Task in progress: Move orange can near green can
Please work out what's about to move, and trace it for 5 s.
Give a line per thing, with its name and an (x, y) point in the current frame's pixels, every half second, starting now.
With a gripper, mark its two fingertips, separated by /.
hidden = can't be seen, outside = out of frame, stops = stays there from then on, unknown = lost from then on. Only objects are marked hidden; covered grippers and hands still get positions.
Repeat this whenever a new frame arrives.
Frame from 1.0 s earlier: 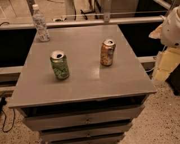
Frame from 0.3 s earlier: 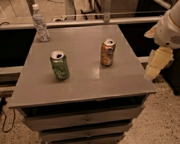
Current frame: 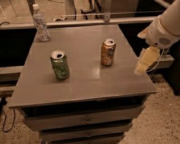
orange can: (108, 53) (108, 53) (108, 53) (108, 53) (107, 52) (111, 47) (114, 44) (107, 46) (95, 49) (86, 55) (77, 60)
robot gripper with yellow fingers: (138, 73)/(138, 35) (127, 68)/(132, 36) (116, 65)/(125, 39) (107, 63)/(117, 42) (100, 58)/(108, 46) (104, 51)/(110, 41) (107, 47)/(111, 38) (100, 49)/(105, 40) (89, 54)/(93, 43) (80, 60)/(84, 48) (71, 66)/(75, 53)

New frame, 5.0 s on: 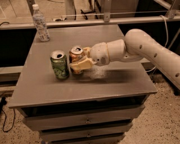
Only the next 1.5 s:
orange can: (77, 60) (75, 61) (73, 63) (71, 64)
green can: (60, 65) (58, 65) (57, 66) (56, 66)
robot gripper with yellow fingers: (71, 66)/(75, 53) (71, 71)/(74, 52) (72, 76)/(73, 50) (72, 80)/(73, 49)

